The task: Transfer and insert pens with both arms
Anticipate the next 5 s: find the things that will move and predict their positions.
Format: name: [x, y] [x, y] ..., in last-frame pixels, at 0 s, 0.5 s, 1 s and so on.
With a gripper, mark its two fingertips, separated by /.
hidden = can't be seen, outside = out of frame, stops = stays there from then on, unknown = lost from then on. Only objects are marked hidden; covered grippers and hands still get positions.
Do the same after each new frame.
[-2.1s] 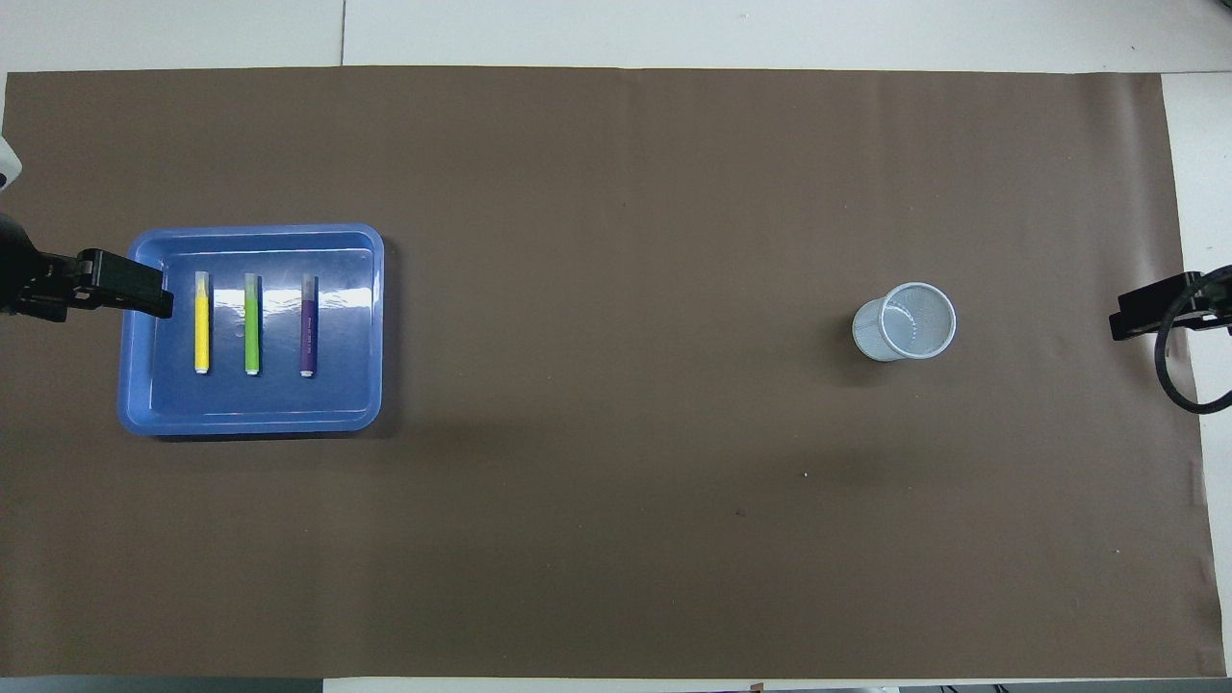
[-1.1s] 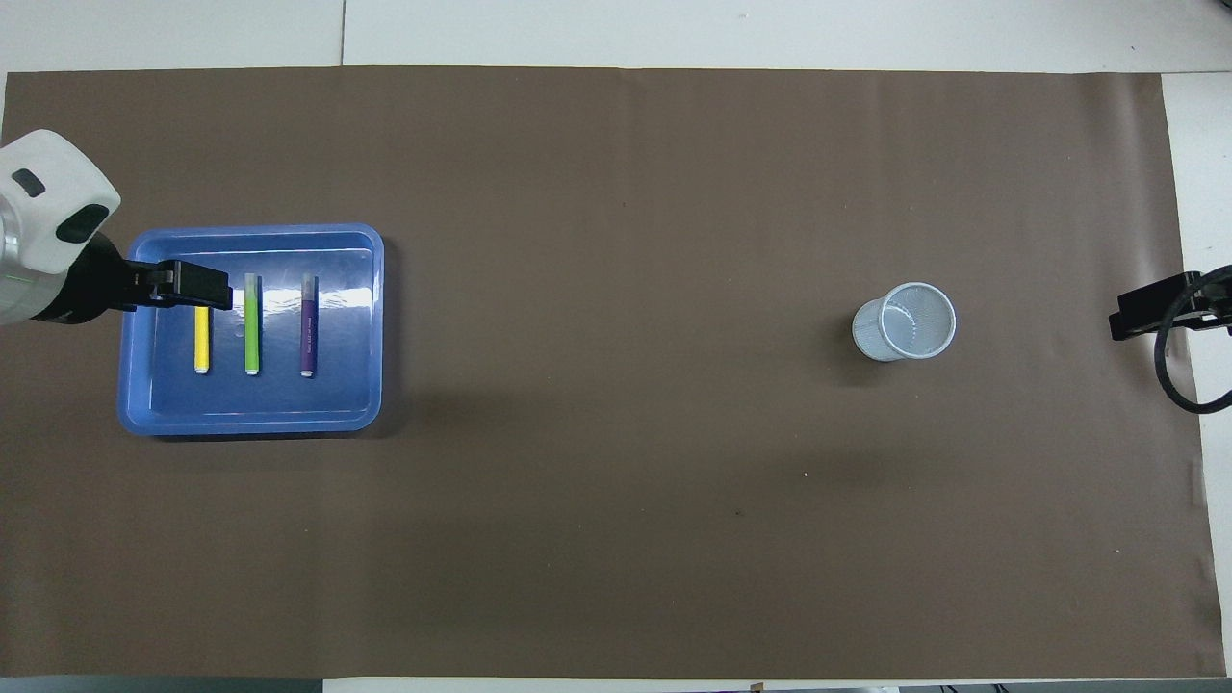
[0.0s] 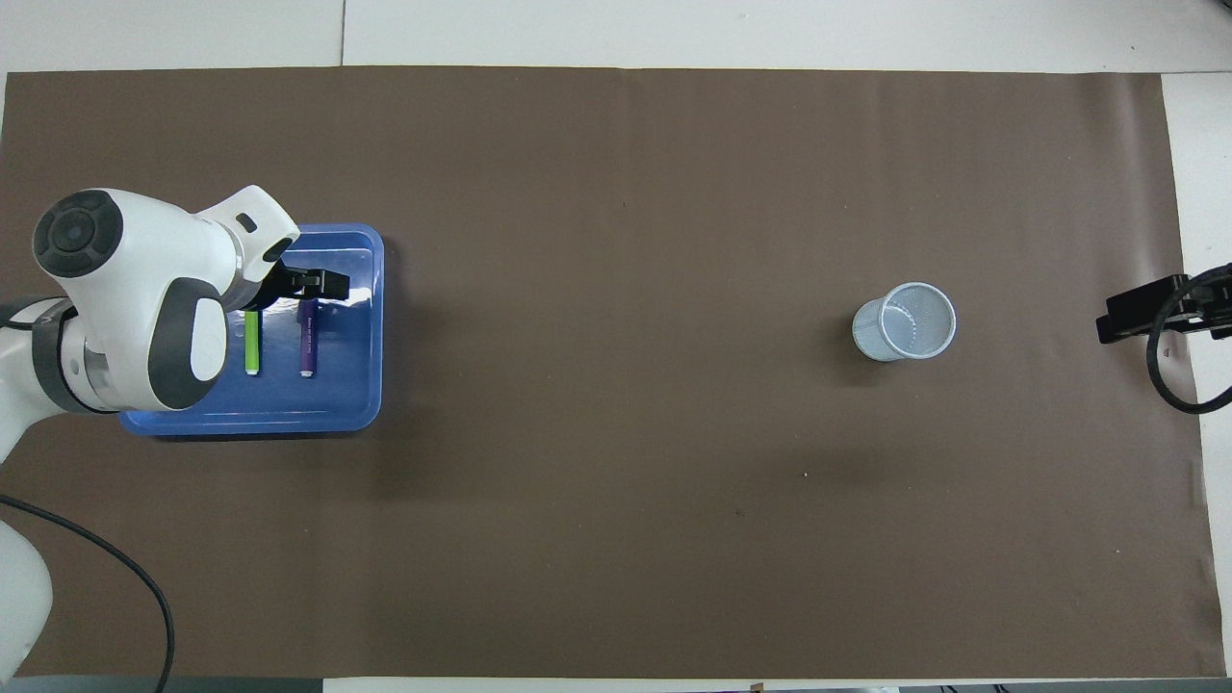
purple pen: [308, 325] [304, 323] [300, 320] [296, 318] [325, 294] [410, 262] [500, 255] [578, 276] [626, 294] stops
robot's left gripper: [337, 290]/[271, 288] [336, 294]/[274, 291] [311, 294]/[297, 293] [303, 282]/[291, 283] [314, 253]/[302, 258] [384, 235]/[378, 248] [462, 245]/[462, 260] [539, 271]/[539, 287] [576, 286]/[576, 303] stops
robot's right gripper: [1192, 333]/[1094, 335] [1179, 336]/[1082, 338] [1136, 335]/[1046, 336] [1093, 340]/[1013, 340] [1032, 354]/[965, 344] [962, 350]/[913, 315] [857, 327]/[818, 285] [776, 321]/[732, 289] [708, 308]/[663, 273] [695, 301]/[652, 267] [682, 295]/[652, 272]

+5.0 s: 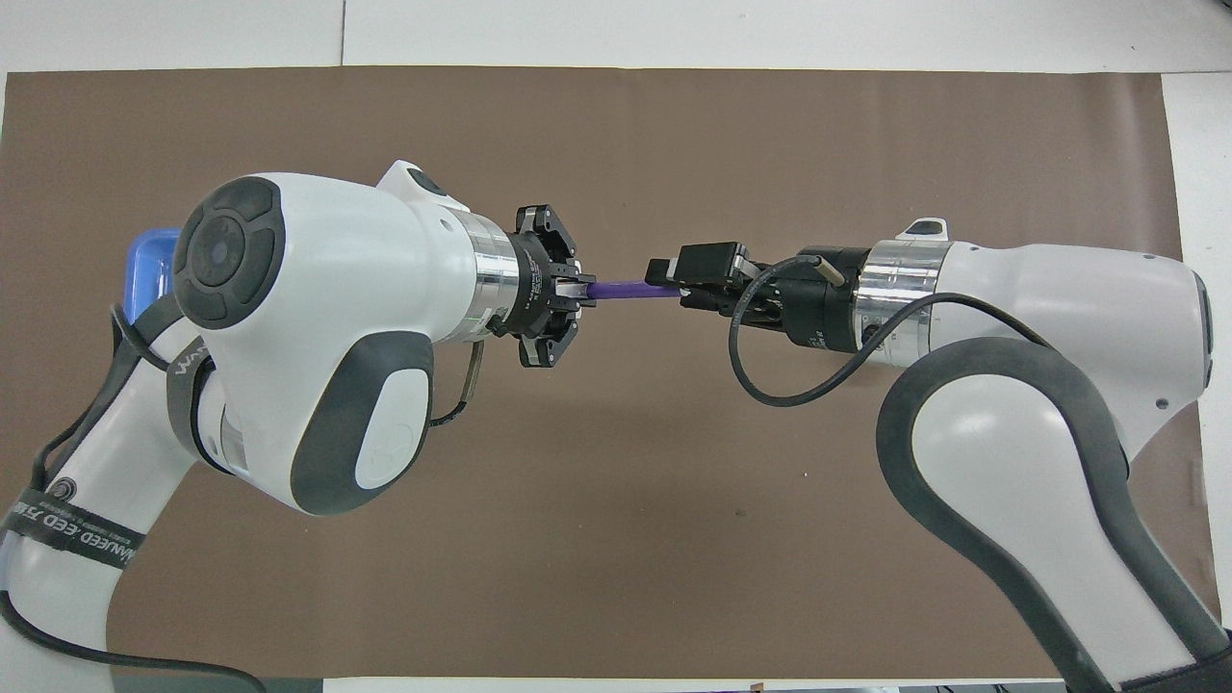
purple pen: [631, 291] [631, 291] [631, 291] [629, 289] [644, 291] [785, 312] [960, 322] [937, 319] [913, 339] [906, 338] [908, 324]
robot's left gripper: [582, 281]/[582, 298] [582, 282]/[582, 298] [582, 282]/[582, 298] [580, 278]/[581, 295] [579, 264]/[582, 310] [572, 240]/[573, 333] [490, 226]/[447, 302] [352, 254]/[278, 275] [232, 281]/[164, 269] [257, 294]/[197, 282] [281, 305]/[224, 303]
robot's right gripper: [682, 295]/[652, 272] [665, 298]/[642, 282] [667, 293]/[645, 276] [662, 284]/[652, 276] [663, 282]/[653, 274] [839, 313]/[826, 311] [997, 309]/[981, 315] [951, 312]/[937, 317] [981, 300]/[926, 323] [948, 304]/[880, 312] [882, 320]/[821, 293]

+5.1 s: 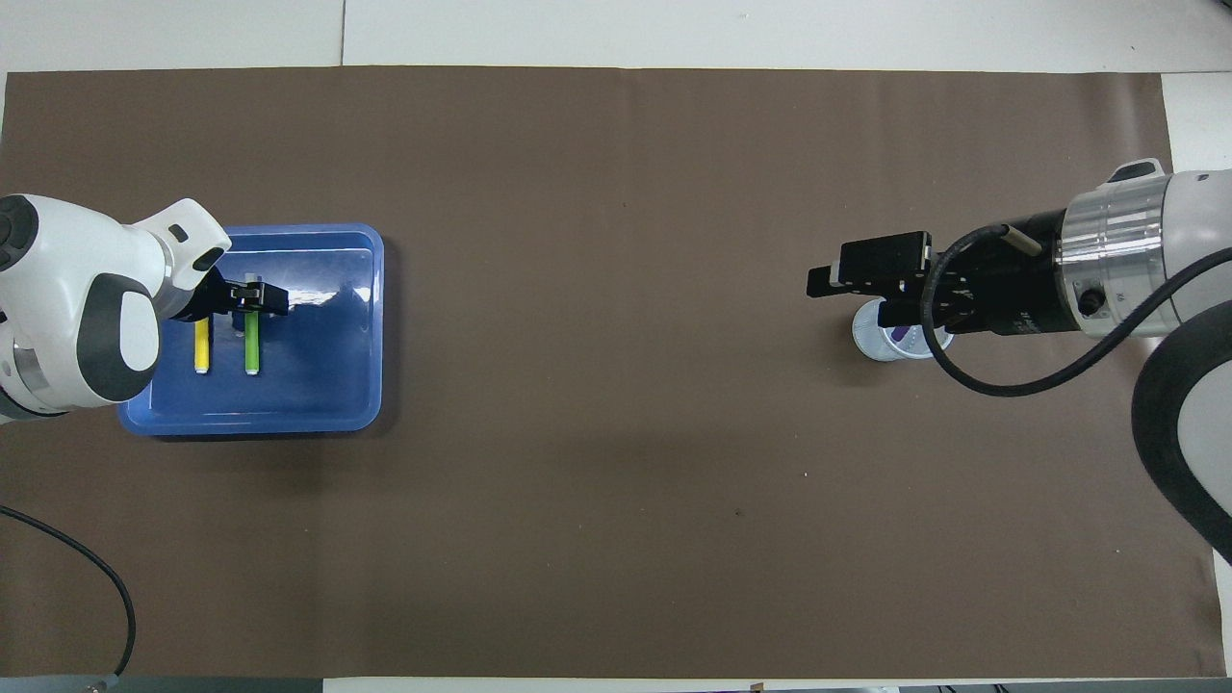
green pen: [252, 323] [253, 322] [267, 316] [330, 294] [430, 267] [537, 263] [593, 284] [620, 298] [619, 296] stops
robot's left gripper: [280, 305]/[224, 304] [255, 311]/[239, 312] [265, 299]/[254, 302] [320, 272]/[311, 282] [413, 246]/[409, 261] [521, 248]/[519, 264] [583, 280]/[582, 296] [595, 287]/[593, 303] [592, 282]/[590, 298] stops
robot's right gripper: [872, 316]/[812, 284] [839, 311]/[779, 270] [839, 311]/[780, 270] [839, 311]/[780, 270] [800, 295]/[752, 249] [690, 295]/[643, 251] [663, 297]/[613, 258] [654, 297]/[607, 256] [646, 298]/[611, 275] [642, 287]/[631, 279] [642, 287]/[631, 279]

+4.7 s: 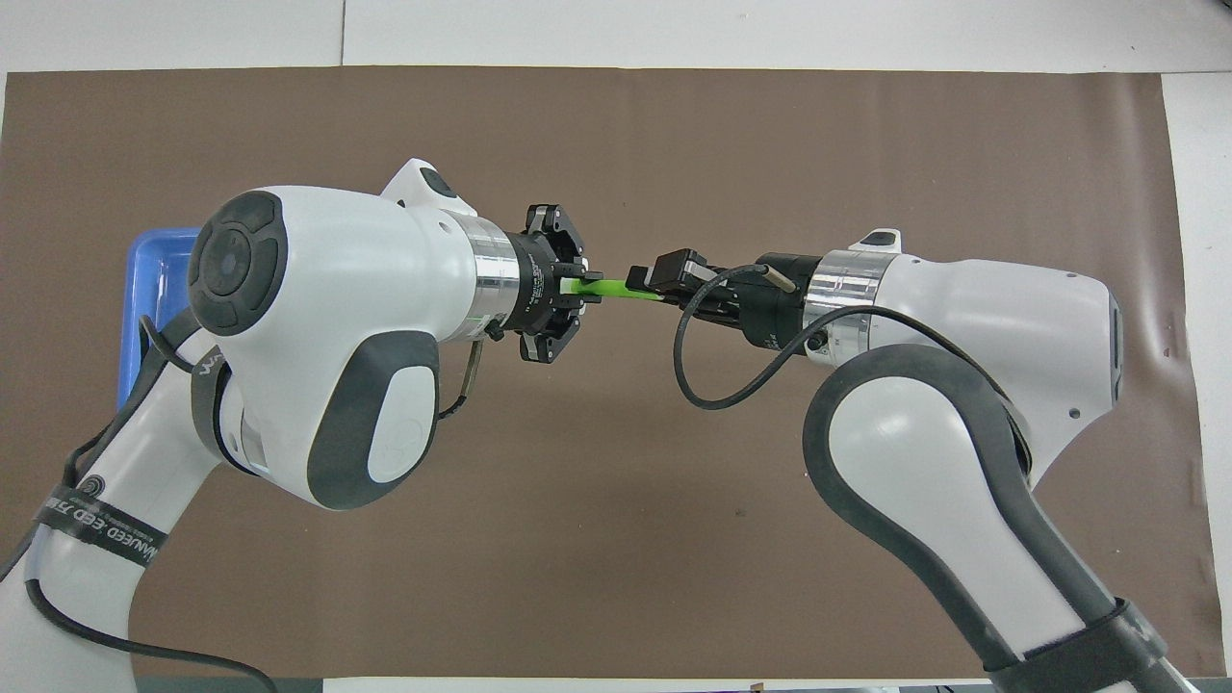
green pen: [614, 289] [620, 289] [726, 298] [831, 307] [921, 309] [924, 322] [921, 334] stops
yellow pen: hidden hidden hidden hidden [202, 323] [202, 323] [202, 323] [202, 323] [204, 318] [228, 300] [308, 270]
robot's left gripper: [589, 277]/[588, 293] [590, 274]/[588, 298] [570, 235]/[549, 321] [476, 231]/[435, 300] [300, 244]/[239, 275] [220, 297]/[150, 298] [234, 302]/[168, 301] [224, 302]/[165, 303] [208, 301]/[196, 302] [224, 269]/[212, 273] [286, 245]/[279, 257]
robot's right gripper: [642, 287]/[631, 279] [640, 286]/[629, 279] [693, 289]/[681, 283] [857, 295]/[841, 296] [976, 285]/[961, 292] [941, 307]/[926, 314] [976, 294]/[916, 322] [918, 287]/[861, 302] [868, 292]/[834, 266] [902, 308]/[881, 274] [848, 310]/[821, 275]

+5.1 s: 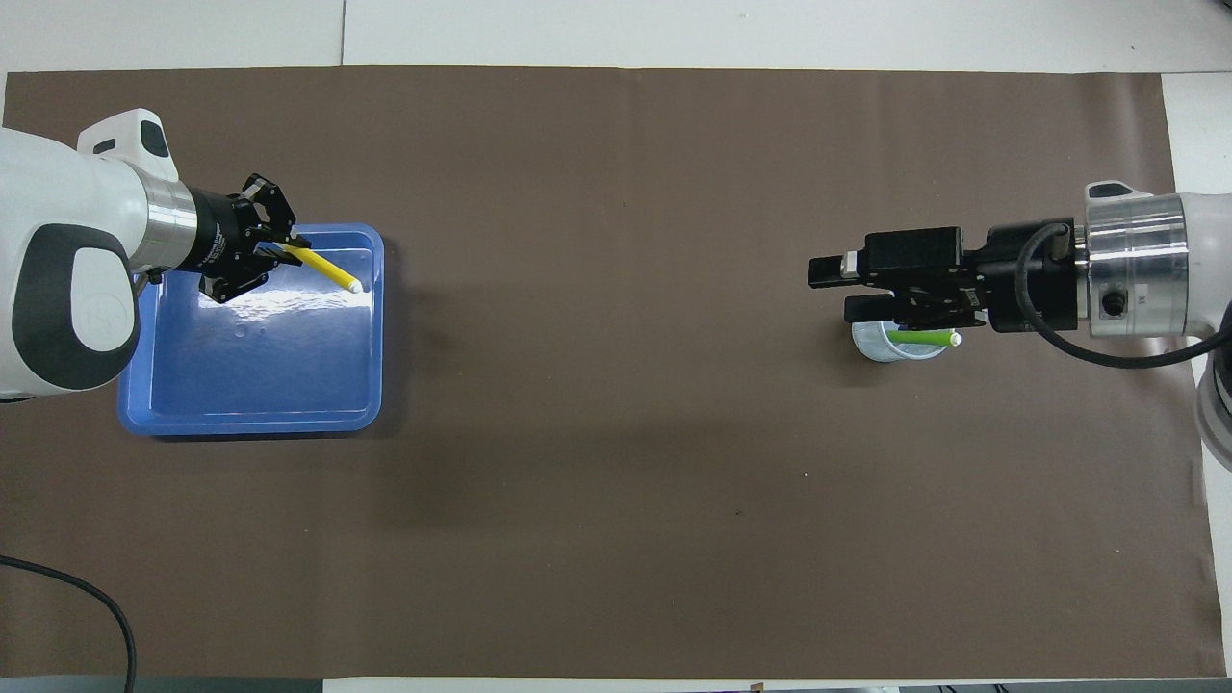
yellow pen: [320, 266] [414, 257] [520, 271] [603, 287] [618, 291] [616, 289] [616, 289] [726, 304] [876, 312] [917, 319] [925, 337]
robot's left gripper: [299, 242]/[293, 255] [395, 245]/[394, 259] [490, 263]/[490, 278] [571, 278]/[573, 294] [586, 283]/[587, 299] [589, 281]/[590, 297] [589, 278]/[591, 300] [561, 247]/[542, 334] [408, 232]/[360, 296] [302, 241]/[230, 274] [144, 265]/[51, 282]
robot's right gripper: [840, 311]/[812, 276] [801, 303]/[766, 265] [740, 291]/[697, 255] [687, 298]/[639, 266] [677, 292]/[643, 269] [654, 291]/[641, 283] [653, 290]/[642, 283] [735, 297]/[723, 292] [951, 290]/[935, 296] [954, 302]/[940, 309] [977, 300]/[926, 323]

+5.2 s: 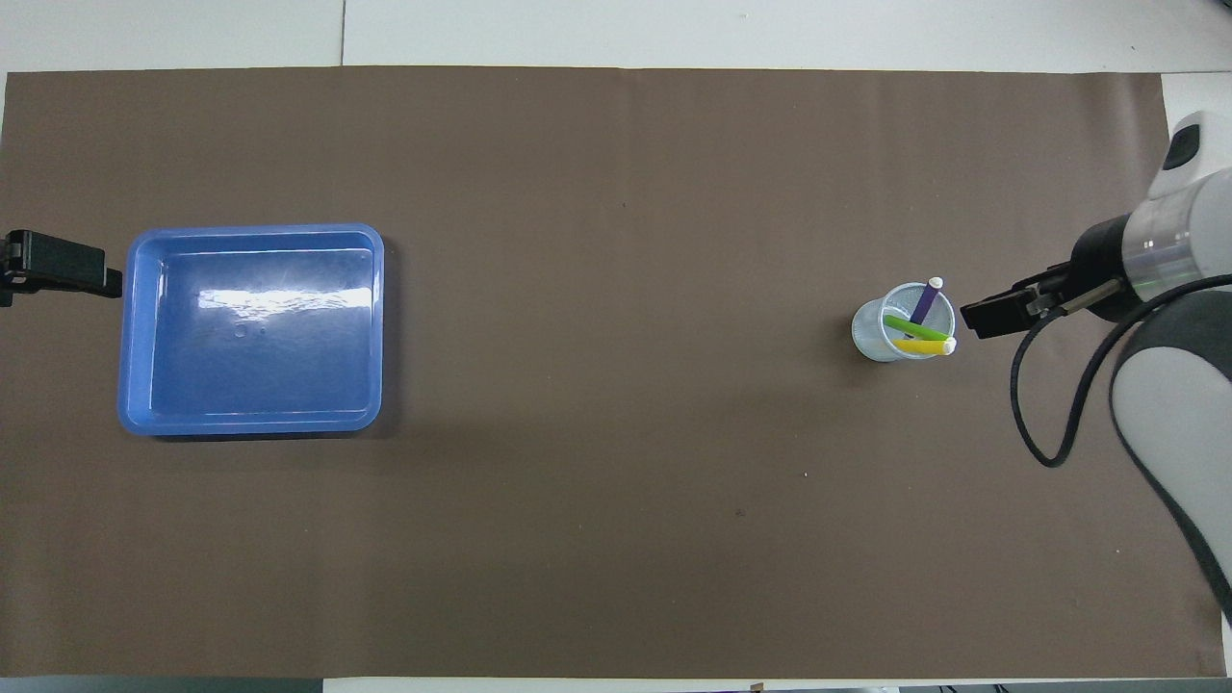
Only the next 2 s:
robot's left gripper: [113, 282]/[10, 291] [102, 337]/outside [110, 333]/[2, 329] [112, 332]/[5, 328] [119, 329]/[12, 324]
robot's right gripper: [1036, 286]/[960, 320] [1194, 299]/[1101, 333] [1216, 301]/[1118, 330] [1209, 316]/[1109, 333] [1203, 310]/[1104, 326]

